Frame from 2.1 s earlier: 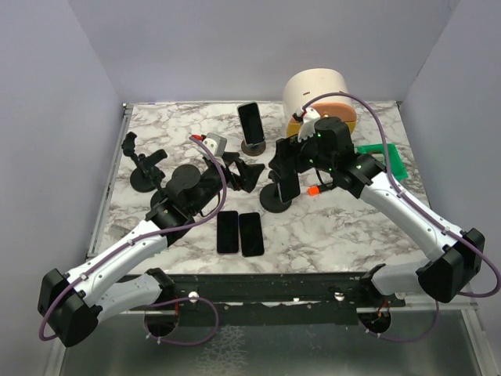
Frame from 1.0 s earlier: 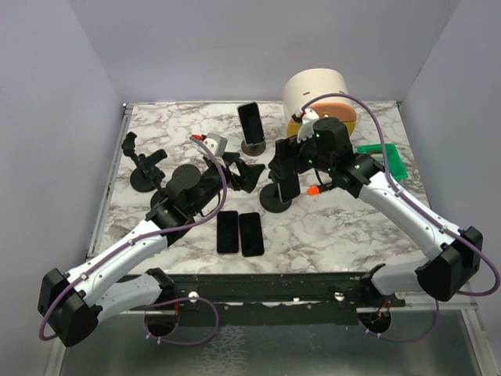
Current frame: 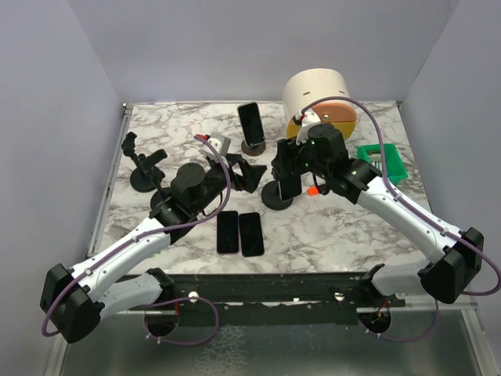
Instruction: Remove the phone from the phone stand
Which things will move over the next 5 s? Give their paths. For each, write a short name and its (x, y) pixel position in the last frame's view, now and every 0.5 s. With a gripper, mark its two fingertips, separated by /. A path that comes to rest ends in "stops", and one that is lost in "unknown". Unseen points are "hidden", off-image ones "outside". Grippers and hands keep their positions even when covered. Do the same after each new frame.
robot's left gripper: (244, 156)/(266, 166) (253, 183)/(269, 192) (267, 179)/(281, 191) (266, 171)/(279, 179) (269, 171)/(279, 176) (272, 170)/(280, 174) (272, 170)/(279, 173) (274, 171)/(278, 172) (272, 172)/(275, 173) (269, 171)/(272, 172) (268, 171)/(270, 172)
robot's right gripper: (275, 161)/(296, 154) (282, 154)/(305, 149) (281, 154)/(304, 149) (277, 159)/(299, 153) stops

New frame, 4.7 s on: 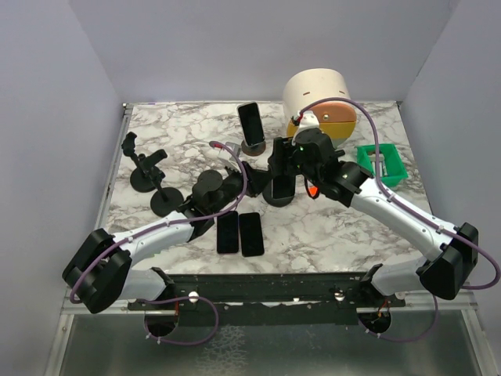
black phone: (283, 178) (283, 178) (284, 179) (289, 179) stops
robot's left gripper: (269, 171)/(272, 172) (268, 171)/(270, 172) (268, 171)/(271, 172) (258, 166)/(258, 166) (258, 166)/(263, 167) (279, 173)/(286, 179) (283, 174)/(286, 177) stops
robot's right gripper: (273, 159)/(296, 155) (273, 158)/(296, 155) (275, 159)/(297, 156) (287, 161)/(309, 157) (286, 161)/(308, 157) (283, 161)/(305, 157) (280, 161)/(302, 158) stops

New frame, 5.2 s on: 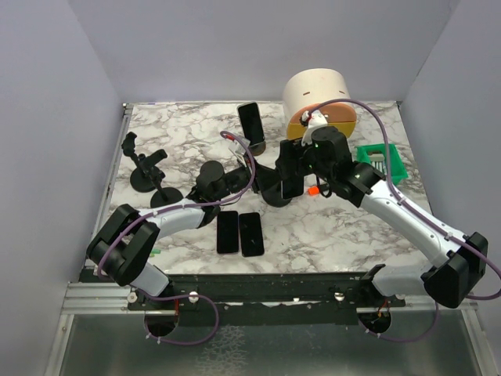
robot's left gripper: (283, 173)/(285, 175) (282, 174)/(285, 175) (278, 172)/(281, 174) (275, 172)/(277, 173) (274, 173)/(276, 173) (271, 171)/(275, 173) (273, 168)/(283, 174) (274, 164)/(284, 170) (280, 168)/(281, 169) (276, 168)/(277, 169) (273, 169)/(274, 169)

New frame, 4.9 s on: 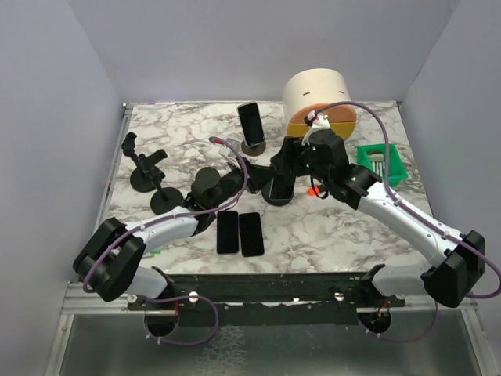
black phone: (283, 179) (285, 180) (284, 182) (283, 183) (282, 179) (292, 179) (304, 175) (303, 167) (303, 165) (299, 165) (294, 164)
robot's left gripper: (274, 168)/(275, 169) (275, 170)/(275, 170) (274, 170)/(274, 170) (274, 169)/(275, 169) (274, 166)/(275, 166) (268, 167)/(276, 168) (242, 154)/(256, 167) (280, 159)/(297, 181) (282, 159)/(304, 176) (294, 168)/(300, 173) (299, 172)/(299, 172)
robot's right gripper: (276, 159)/(297, 157) (278, 160)/(298, 159) (279, 163)/(297, 161) (277, 164)/(294, 162) (272, 155)/(288, 152) (285, 153)/(302, 147) (298, 156)/(318, 150) (296, 139)/(316, 138) (294, 140)/(314, 140) (291, 143)/(311, 142) (291, 145)/(310, 142)

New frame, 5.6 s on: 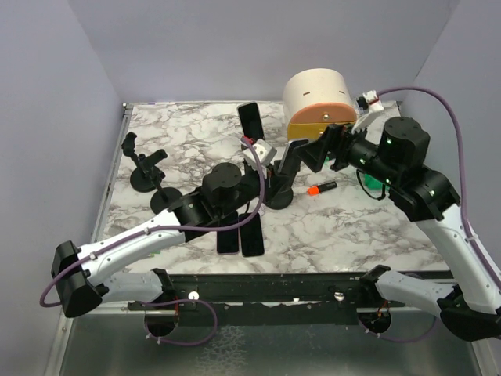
black phone: (288, 163) (277, 196) (277, 220) (284, 228) (285, 225) (283, 230) (283, 230) stops
robot's left gripper: (289, 176)/(289, 176) (264, 200)/(264, 200) (276, 233)/(276, 233) (286, 238)/(286, 238) (289, 234)/(289, 234) (287, 237)/(287, 237) (283, 240)/(287, 238) (280, 241)/(286, 237) (272, 243)/(279, 239) (264, 228)/(273, 226) (245, 173)/(267, 183)
robot's right gripper: (295, 150)/(319, 142) (319, 178)/(343, 168) (323, 180)/(349, 173) (324, 180)/(349, 174) (325, 180)/(350, 174) (323, 182)/(347, 176) (321, 184)/(345, 178) (319, 185)/(343, 180) (318, 187)/(342, 182) (309, 194)/(332, 191) (290, 216)/(309, 216)

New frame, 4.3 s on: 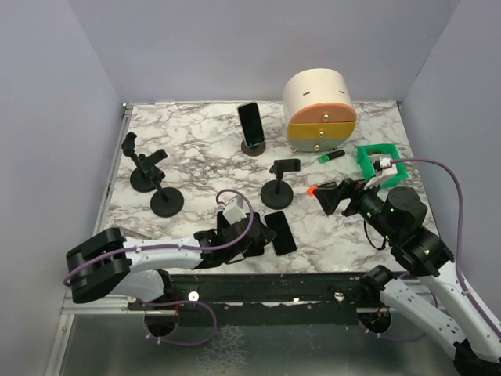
black phone: (280, 233) (280, 233) (280, 233) (279, 233) (274, 233) (271, 233) stops
black clamp phone stand: (279, 185) (279, 185) (279, 185) (279, 185) (279, 185) (279, 185) (279, 185) (279, 185) (279, 185) (280, 185) (265, 177)
robot's left gripper: (267, 237)/(275, 234) (253, 192)/(272, 197) (231, 170)/(255, 181) (223, 171)/(247, 181) (223, 171)/(246, 181) (223, 171)/(246, 182) (223, 172)/(247, 182) (223, 172)/(246, 182) (224, 172)/(248, 183) (222, 172)/(246, 182) (208, 170)/(233, 178)
robot's right gripper: (315, 189)/(338, 184) (296, 206)/(316, 206) (287, 228)/(303, 228) (283, 234)/(296, 236) (276, 235)/(286, 237) (272, 238)/(281, 239) (286, 192)/(302, 191) (298, 167)/(314, 169) (295, 164)/(308, 164) (297, 164)/(298, 164) (286, 151)/(287, 151)

